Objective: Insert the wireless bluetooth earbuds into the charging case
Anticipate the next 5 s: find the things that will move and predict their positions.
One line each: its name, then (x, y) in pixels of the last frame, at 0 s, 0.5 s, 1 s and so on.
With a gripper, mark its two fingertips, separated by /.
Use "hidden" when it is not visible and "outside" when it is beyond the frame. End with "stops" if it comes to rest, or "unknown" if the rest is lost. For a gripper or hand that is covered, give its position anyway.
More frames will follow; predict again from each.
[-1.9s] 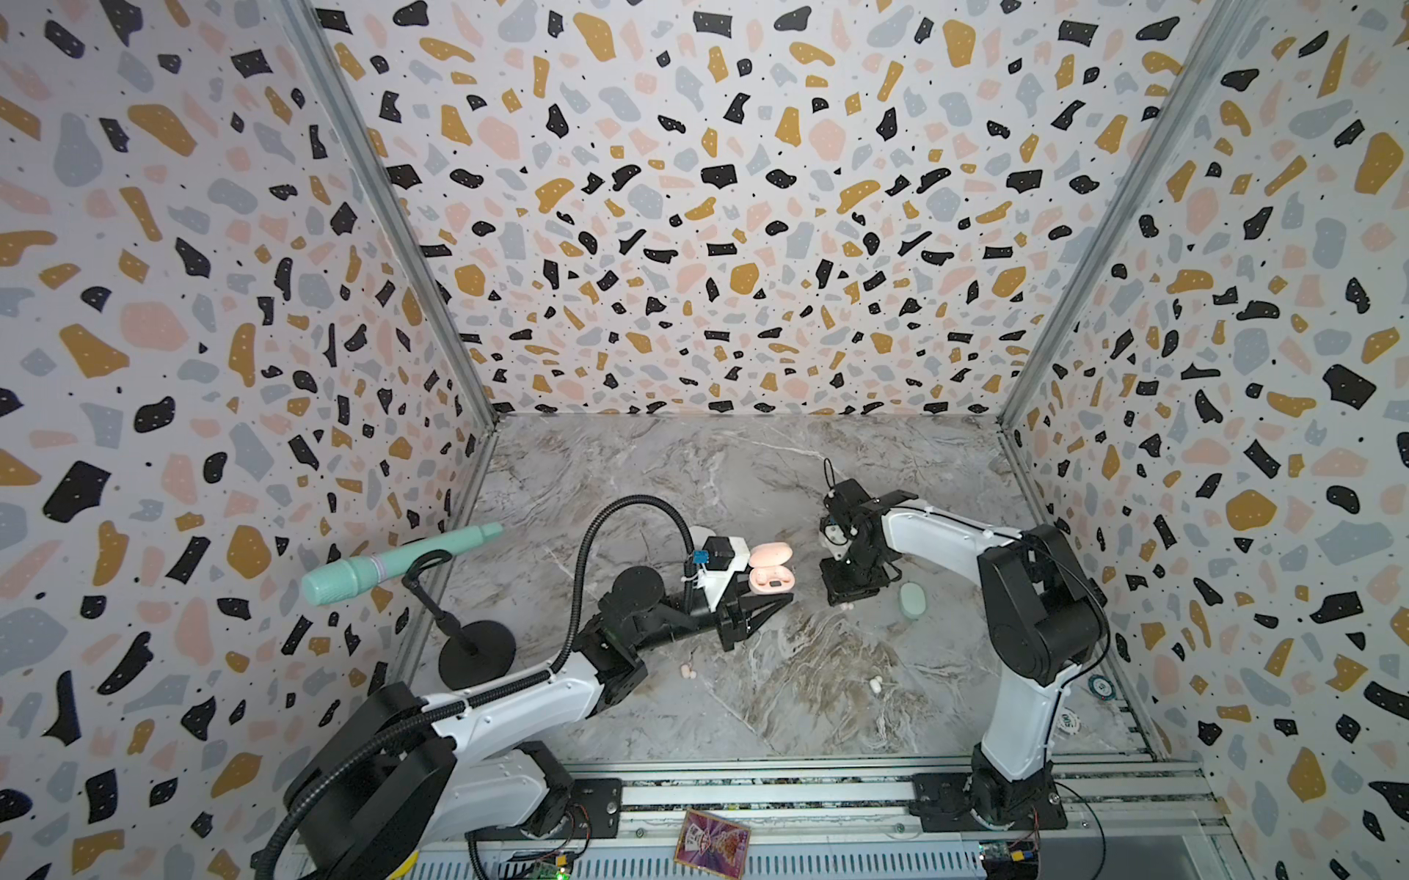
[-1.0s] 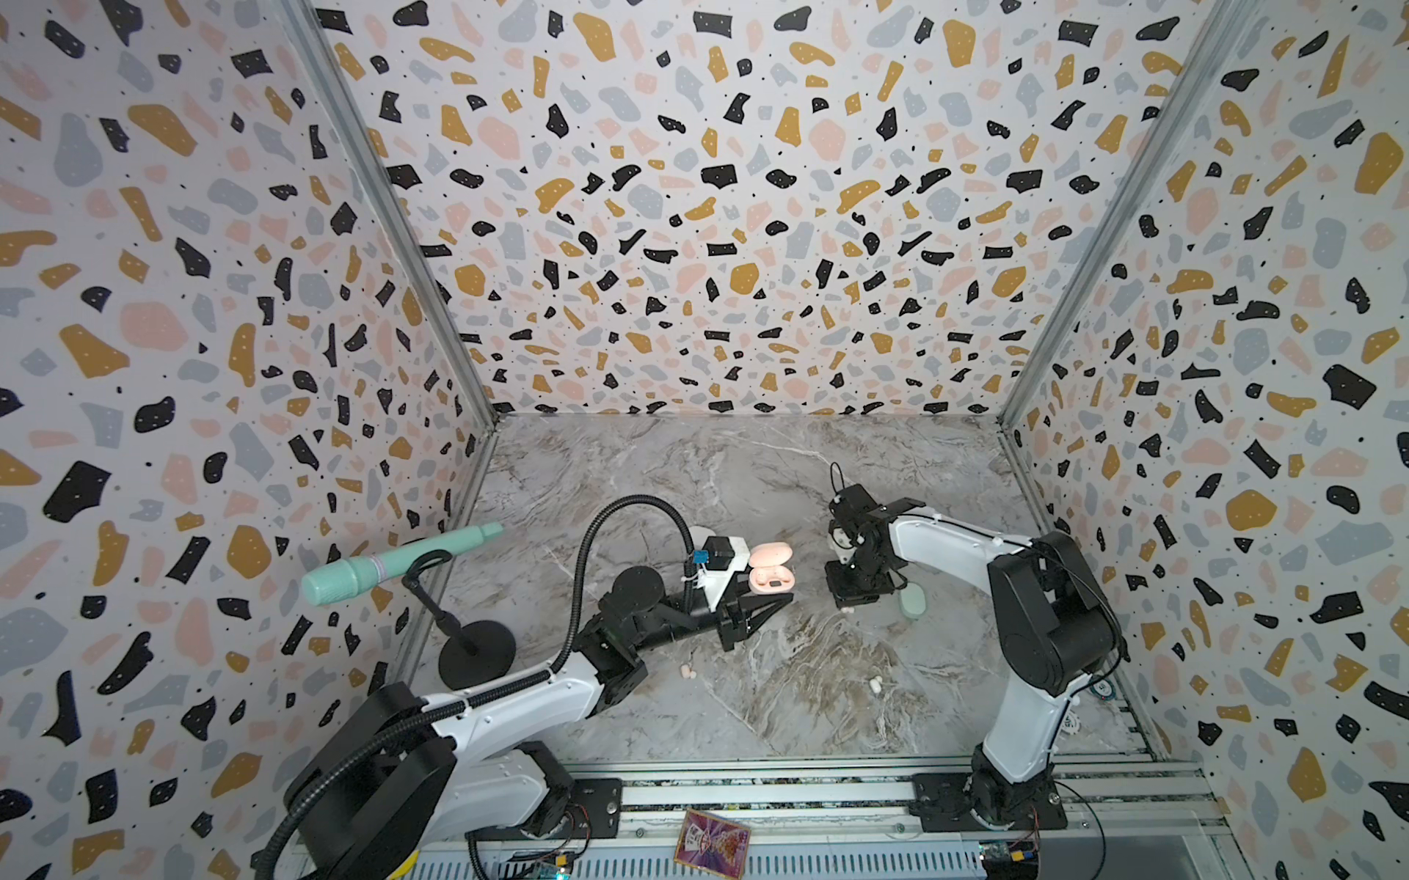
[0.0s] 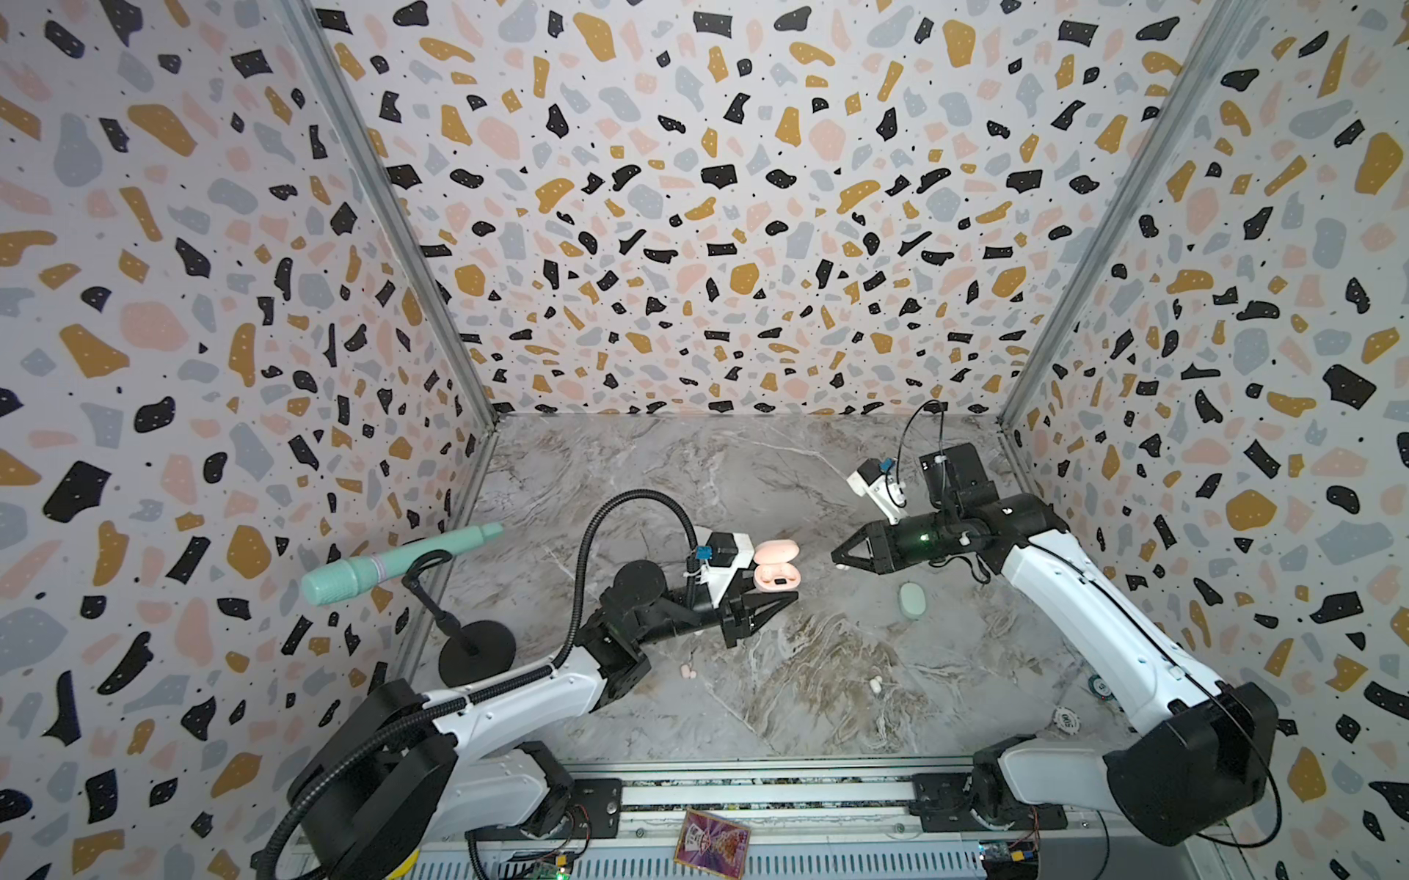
pink charging case: (775, 565) (788, 564) (796, 565) (801, 568) (803, 568) (802, 565) (802, 562) (801, 561) (761, 552) (698, 515) (664, 496)
pink earbud: (839, 565) (836, 578) (827, 584) (815, 585) (809, 584) (807, 582) (804, 579) (804, 579) (767, 565) (706, 524) (675, 503)
robot's left gripper: (786, 570)/(796, 594) (799, 566)/(807, 591) (811, 574)/(817, 601) (818, 578)/(824, 606) (819, 580)/(824, 609) (818, 579)/(824, 607) (817, 575)/(823, 602) (816, 574)/(823, 600) (774, 565)/(784, 589) (702, 515)/(718, 533) (667, 497)/(684, 510)
robot's right gripper: (833, 556)/(838, 555) (839, 561)/(840, 558) (818, 585)/(818, 580) (811, 584)/(811, 579) (811, 580)/(811, 576) (811, 580)/(812, 573) (810, 579)/(815, 564) (812, 580)/(820, 561) (817, 621)/(830, 596) (751, 675)/(783, 653) (693, 671)/(723, 659)

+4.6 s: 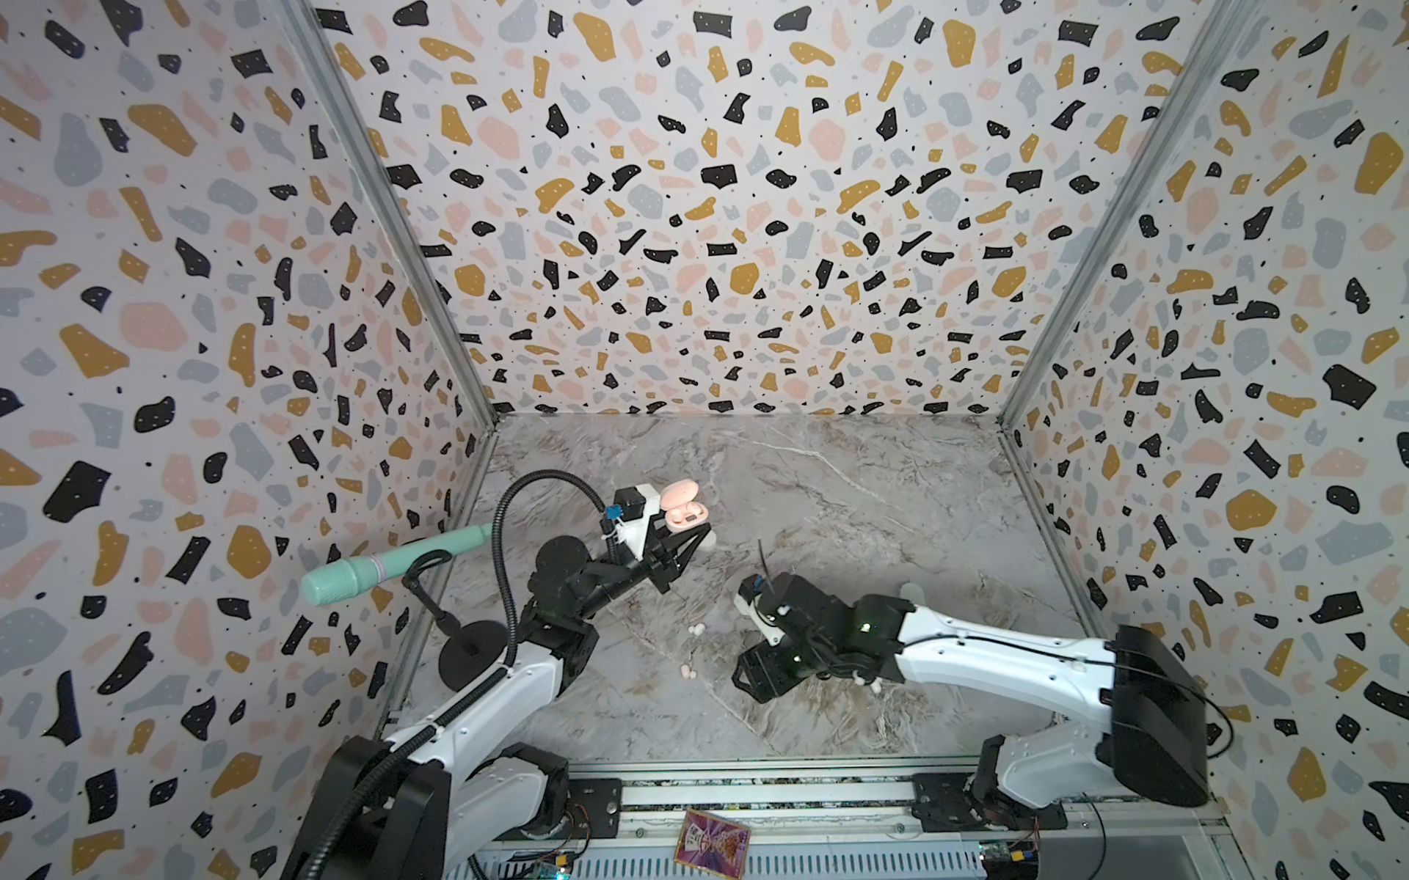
pink charging case: (685, 506) (659, 493) (647, 486) (645, 484) (645, 484) (670, 489) (696, 495) (724, 513) stops
pink earbud: (694, 515) (670, 501) (658, 492) (656, 491) (656, 491) (681, 497) (707, 504) hidden hidden hidden hidden
pink earbud: (687, 671) hidden hidden hidden hidden hidden hidden (726, 528) stops
robot's left gripper: (692, 510)/(708, 526) (663, 495)/(679, 508) (656, 491)/(672, 502) (657, 490)/(673, 501) (657, 490)/(673, 501) (663, 492)/(679, 504) (707, 502)/(721, 518) (739, 518)/(752, 538) stops
robot's right gripper: (735, 680)/(769, 659) (684, 667)/(712, 657) (667, 665)/(685, 658) (676, 668)/(690, 661) (680, 673)/(690, 667) (697, 671)/(705, 668) (738, 602)/(746, 601) (733, 530)/(740, 529) (719, 515)/(725, 514) stops

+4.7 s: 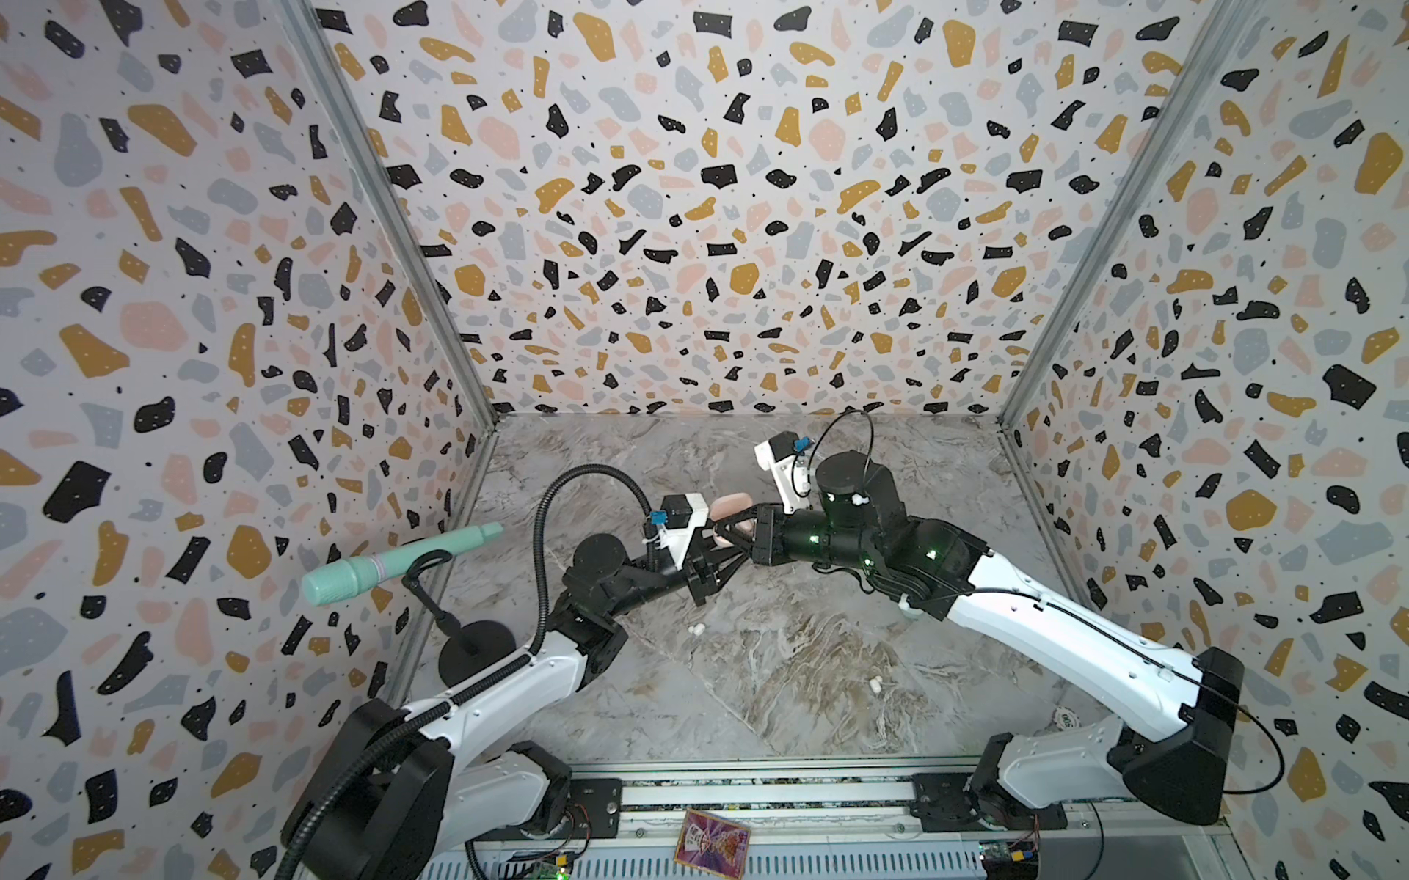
robot's right gripper: (717, 525)/(723, 524) (718, 521)/(724, 521) (721, 525)/(734, 524) (738, 526)/(755, 525) (717, 523)/(734, 522) (713, 527)/(731, 526) (734, 487)/(763, 486) (713, 478)/(734, 477) (722, 522)/(745, 518) (703, 533)/(746, 525) (709, 537)/(746, 529)

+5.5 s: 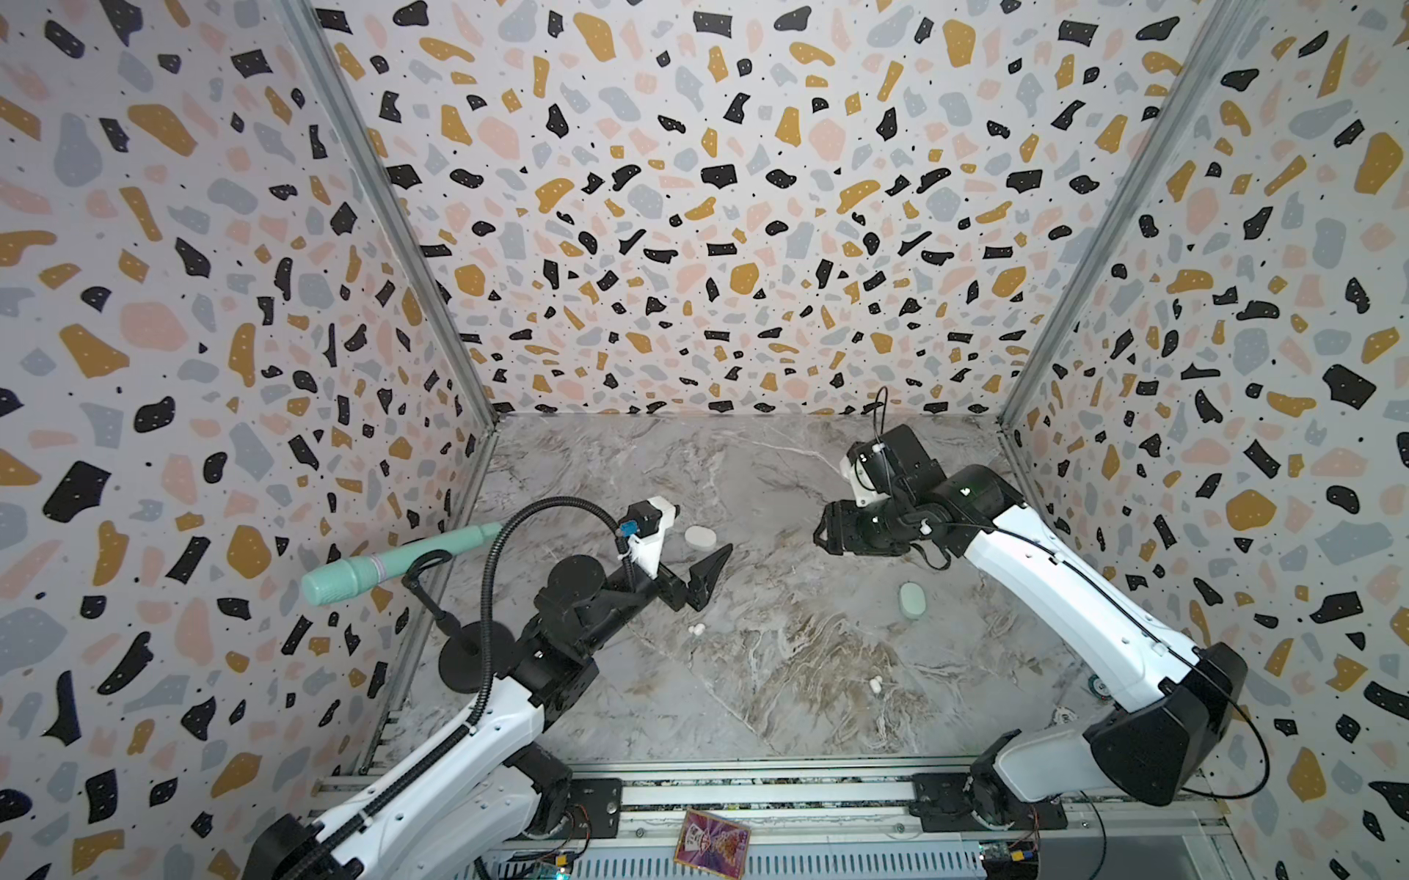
white charging case: (700, 537) (700, 537) (700, 537) (700, 537) (700, 537) (700, 537) (705, 548) (713, 570) hidden (740, 587) (740, 584)
robot's left gripper: (679, 508)/(729, 546) (645, 536)/(701, 555) (637, 556)/(694, 569) (631, 557)/(688, 567) (617, 560)/(675, 565) stops
robot's right gripper: (814, 539)/(848, 540) (855, 550)/(887, 554) (850, 562)/(880, 565) (849, 562)/(889, 566) (785, 533)/(827, 530) (698, 526)/(732, 518) (677, 530)/(698, 522) (685, 564)/(700, 554) (719, 603)/(745, 581) (753, 603)/(781, 579) (740, 568)/(775, 547)

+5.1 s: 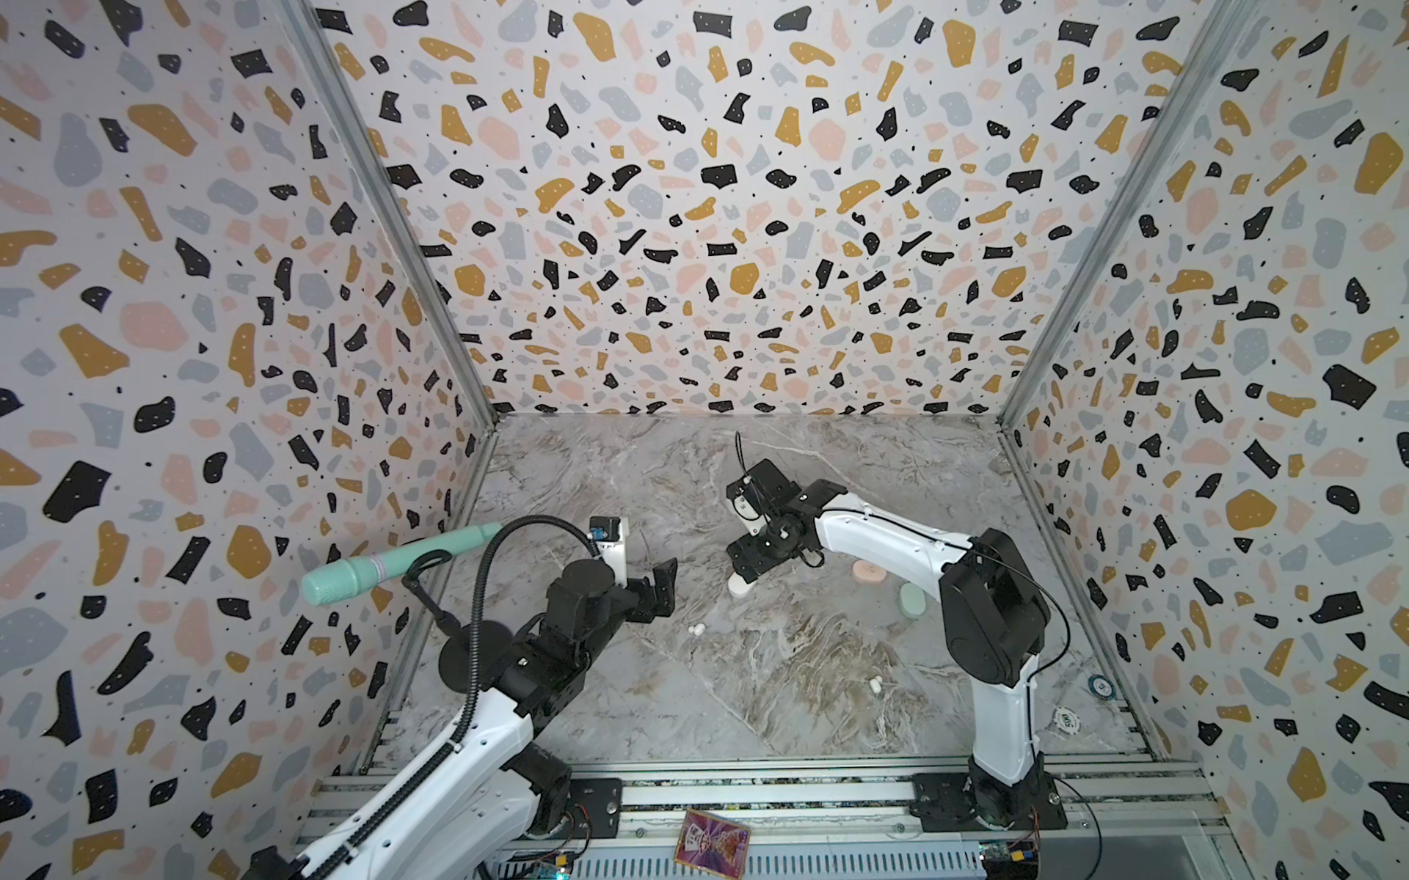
white charging case: (740, 583) hidden hidden hidden hidden hidden hidden hidden (798, 561) (802, 580) (798, 587)
robot's left gripper: (616, 558)/(673, 563) (617, 559)/(674, 563) (617, 559)/(675, 563) (617, 559)/(675, 563) (617, 559)/(675, 563) (618, 558)/(675, 563) (621, 559)/(677, 564) (652, 551)/(706, 565) (736, 566)/(778, 607) (780, 574)/(811, 619) (793, 574)/(817, 612)
robot's right gripper: (735, 570)/(771, 548) (722, 594)/(755, 567) (724, 590)/(753, 564) (724, 590)/(752, 566) (726, 588)/(753, 566) (729, 588)/(755, 566) (731, 586)/(755, 567) (761, 552)/(789, 541) (786, 558)/(818, 551) (784, 576)/(817, 572) (776, 582)/(809, 579)

